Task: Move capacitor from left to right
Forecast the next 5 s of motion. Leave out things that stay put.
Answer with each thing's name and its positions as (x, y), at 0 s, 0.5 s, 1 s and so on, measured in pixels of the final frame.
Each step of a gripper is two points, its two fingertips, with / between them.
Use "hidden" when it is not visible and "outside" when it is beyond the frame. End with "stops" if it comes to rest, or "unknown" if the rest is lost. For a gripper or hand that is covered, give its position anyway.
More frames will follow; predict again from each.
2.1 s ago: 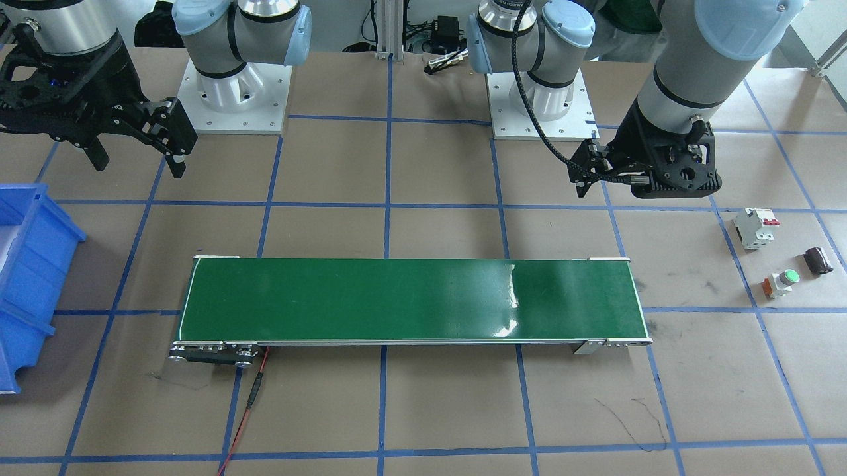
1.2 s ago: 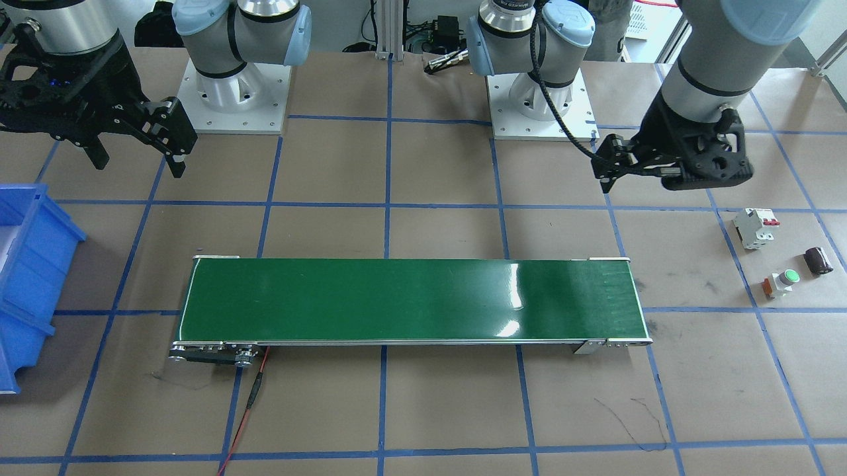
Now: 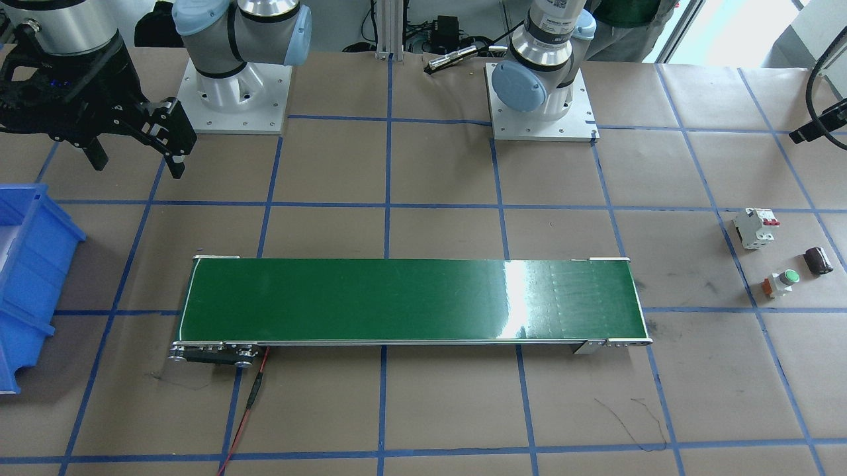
robot's left gripper: (833, 114)/(794, 138) outside/(839, 158) outside outside outside/(837, 248) outside/(811, 248) (844, 234)/(807, 240) outside/(805, 247) (846, 274)/(801, 271) (845, 268)/(801, 263) (840, 264)/(798, 260)

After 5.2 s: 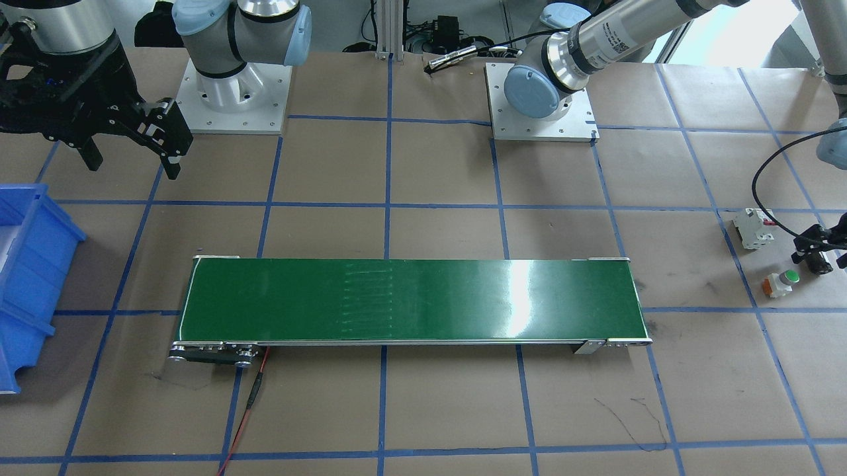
dark cylindrical capacitor: (818, 260) (818, 260) (818, 260) (818, 260) hidden hidden hidden hidden (710, 290) (667, 302) (638, 307)
robot's left gripper: (838, 264)/(796, 260) (837, 261)/(796, 257) (827, 259)/(798, 257) (821, 258)/(804, 257) (827, 256)/(811, 255) outside outside/(833, 257) (771, 273)/(749, 272) (707, 282)/(686, 279) (659, 296)/(639, 291) (643, 307)/(624, 302)

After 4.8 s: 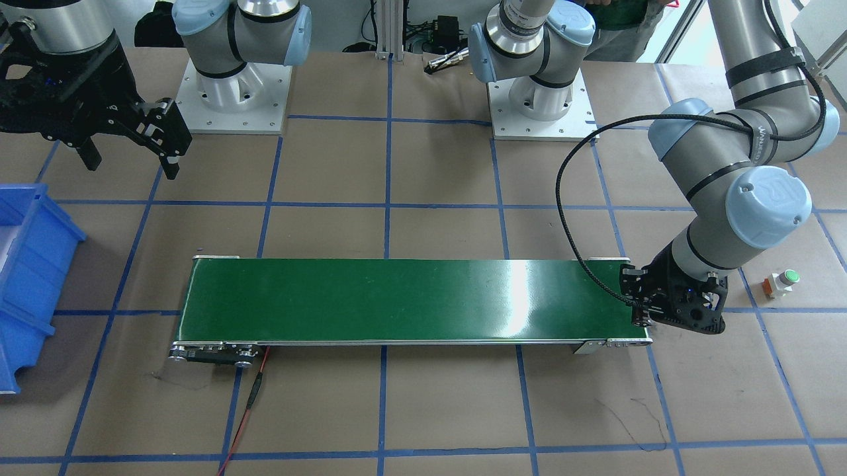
dark cylindrical capacitor: (642, 308) (633, 306) (625, 303) (617, 299) (608, 295) (576, 295) (546, 295) (523, 295) (502, 295) (481, 295) (459, 295)
robot's left gripper: (649, 305)/(630, 301) (638, 305)/(620, 302) (634, 300)/(616, 299) (622, 290)/(605, 290) (621, 289)/(601, 289) (643, 285)/(595, 285) (683, 287)/(627, 287) (698, 283)/(639, 282) (728, 261)/(664, 264) (717, 248)/(656, 255) (660, 224)/(606, 227)
robot's right gripper: (172, 175)/(100, 166) (171, 175)/(99, 166) (171, 175)/(99, 165) (171, 175)/(99, 166) (171, 175)/(99, 166) (171, 175)/(99, 166) (172, 175)/(100, 166) (174, 175)/(101, 169) (190, 187)/(120, 185) (211, 228)/(147, 229) (242, 253)/(184, 255)

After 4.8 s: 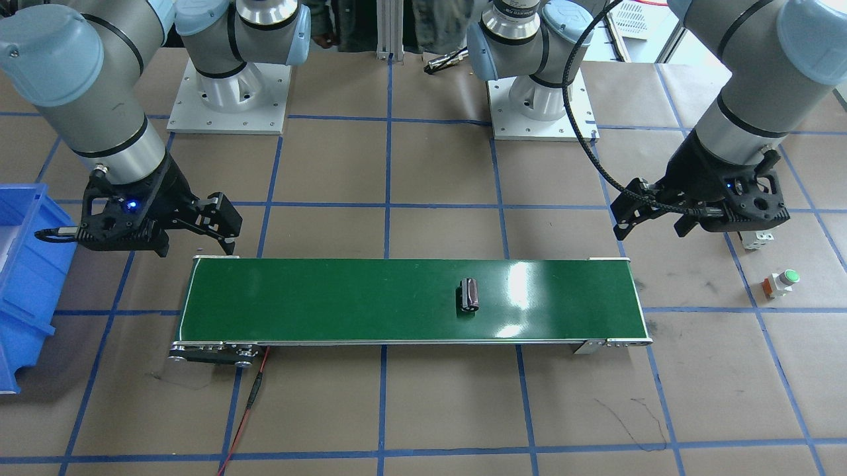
dark cylindrical capacitor: (468, 295) (447, 295) (425, 295) (404, 295) (382, 295) (361, 295) (339, 295) (323, 294) (308, 294) (292, 294) (202, 277)
robot's left gripper: (677, 233)/(622, 237) (648, 217)/(594, 219) (644, 212)/(590, 212) (652, 210)/(596, 210) stops
robot's right gripper: (228, 247)/(167, 249) (254, 261)/(198, 264) (264, 274)/(214, 276) (279, 280)/(231, 280) (302, 271)/(253, 272) (317, 271)/(271, 273) (323, 272)/(279, 276) (320, 284)/(279, 287) (315, 293)/(277, 293) (303, 287)/(287, 286) (252, 288)/(234, 287)

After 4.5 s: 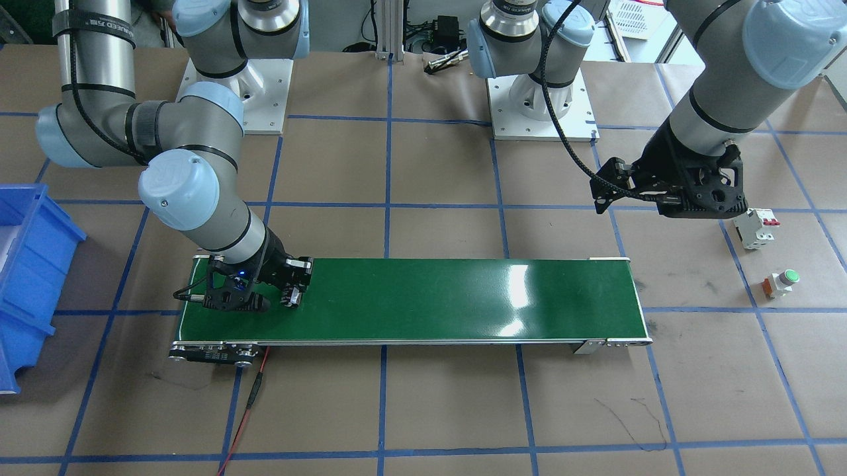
dark cylindrical capacitor: (291, 294) (194, 275) (97, 257) (29, 245) hidden hidden hidden hidden hidden hidden hidden
robot's right gripper: (303, 286)/(286, 286) (244, 287)/(226, 286) (145, 263)/(123, 262) (1, 217)/outside outside outside outside outside outside outside outside

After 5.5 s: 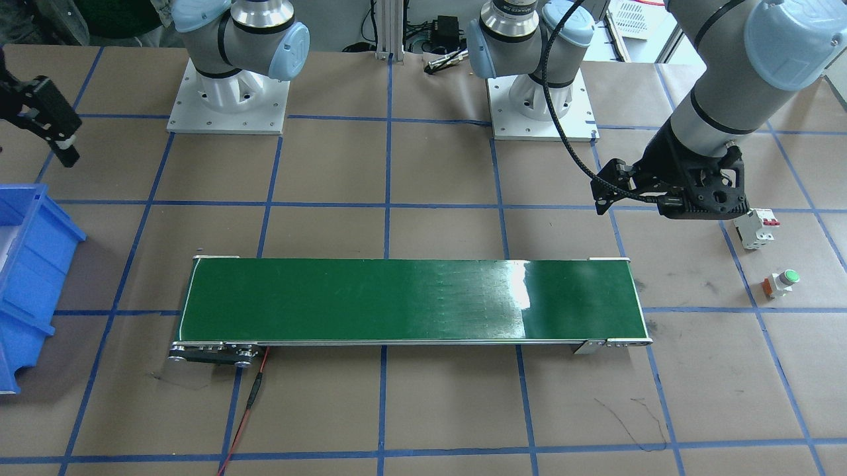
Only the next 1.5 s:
robot's right gripper: (68, 162)/outside (181, 164)/(113, 160) (226, 162)/(160, 156) (228, 162)/(163, 156)

